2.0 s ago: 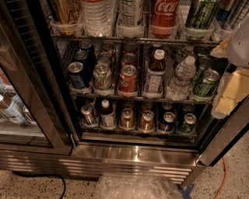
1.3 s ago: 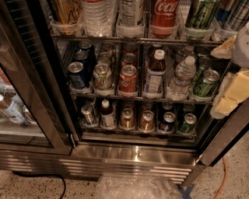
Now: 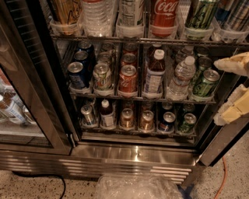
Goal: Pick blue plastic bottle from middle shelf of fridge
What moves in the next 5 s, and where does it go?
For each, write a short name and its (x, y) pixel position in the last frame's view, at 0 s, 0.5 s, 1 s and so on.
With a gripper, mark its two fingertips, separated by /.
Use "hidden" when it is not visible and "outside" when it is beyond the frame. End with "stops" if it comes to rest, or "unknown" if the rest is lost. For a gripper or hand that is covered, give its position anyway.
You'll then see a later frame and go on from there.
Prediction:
robot gripper: (215, 64)/(216, 122) (203, 71)/(216, 129) (195, 69)/(213, 127) (190, 68)/(207, 127) (185, 75)/(199, 135) (180, 83)/(191, 143) (178, 86)/(187, 148) (169, 93)/(171, 159) (160, 101)/(156, 171) (157, 99)/(143, 163) (158, 96)/(141, 158)

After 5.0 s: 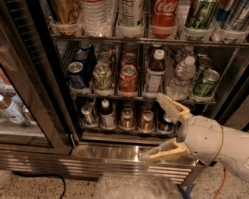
robot gripper: (158, 96)/(141, 158) (167, 98)/(137, 152) (176, 93)/(135, 141) (176, 93)/(133, 140) (173, 91)/(126, 132) (176, 92)/(128, 128) (179, 92)/(130, 125) (186, 94)/(135, 123) (193, 95)/(140, 120) (201, 93)/(146, 115) (203, 92)/(147, 113)

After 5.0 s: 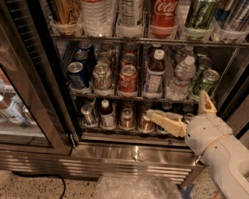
robot gripper: (203, 92)/(147, 113) (202, 88)/(147, 108) (198, 82)/(145, 98) (196, 84)/(143, 99) (189, 83)/(136, 102) (182, 83)/(128, 101) (172, 86)/(119, 99) (175, 87)/(123, 97) (172, 82)/(120, 91) (172, 82)/(121, 90) (175, 80)/(124, 86)

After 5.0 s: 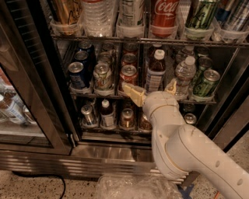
dark drink bottle with blue label and white cap: (155, 73) (155, 73) (155, 73) (151, 73) (149, 72) (149, 71) (148, 70) (152, 72) stops
red Coca-Cola can: (128, 80) (128, 80) (128, 80) (128, 80) (128, 80) (127, 80) (127, 80) (124, 78) stops
robot gripper: (175, 80)/(124, 86) (169, 79)/(128, 83) (165, 78)/(131, 81) (162, 75)/(138, 77) (161, 73)/(140, 75) (160, 72)/(139, 74) (160, 71)/(137, 73) (166, 71)/(127, 76) (163, 70)/(131, 73) (162, 69)/(138, 71) (162, 69)/(139, 71)

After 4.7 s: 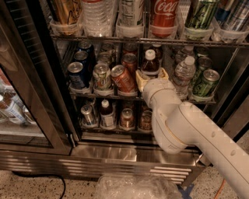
dark drink bottle with blue label and white cap: (151, 72) (152, 73) (152, 73) (152, 73) (152, 74) (153, 74) (153, 75) (153, 73) (154, 72) (153, 72) (152, 82)
dark drink bottle with blue label and white cap: (154, 60) (154, 60) (154, 60) (154, 60) (154, 60) (154, 60) (154, 60) (154, 60) hidden hidden (154, 70)
robot gripper: (161, 69)/(138, 71) (163, 69)/(140, 71) (163, 70)/(140, 71) (163, 70)/(140, 72) (163, 70)/(140, 72) (165, 70)/(140, 73) (165, 70)/(140, 73) (165, 68)/(140, 72) (167, 67)/(141, 71) (166, 67)/(140, 72) (165, 75)/(139, 79)

